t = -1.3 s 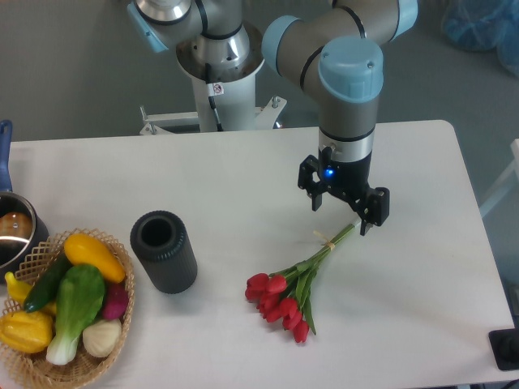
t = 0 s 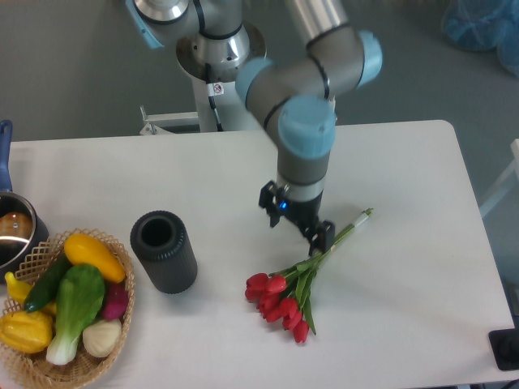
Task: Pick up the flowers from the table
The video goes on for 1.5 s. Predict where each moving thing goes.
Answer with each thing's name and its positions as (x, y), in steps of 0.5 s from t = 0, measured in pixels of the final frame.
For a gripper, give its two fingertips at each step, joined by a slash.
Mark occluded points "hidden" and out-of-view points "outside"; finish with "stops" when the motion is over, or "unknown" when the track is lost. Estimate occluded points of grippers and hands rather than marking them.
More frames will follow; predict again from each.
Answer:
gripper: (273, 226)/(314, 255) (268, 253)/(307, 284) (277, 269)/(304, 290) (285, 278)/(297, 286)

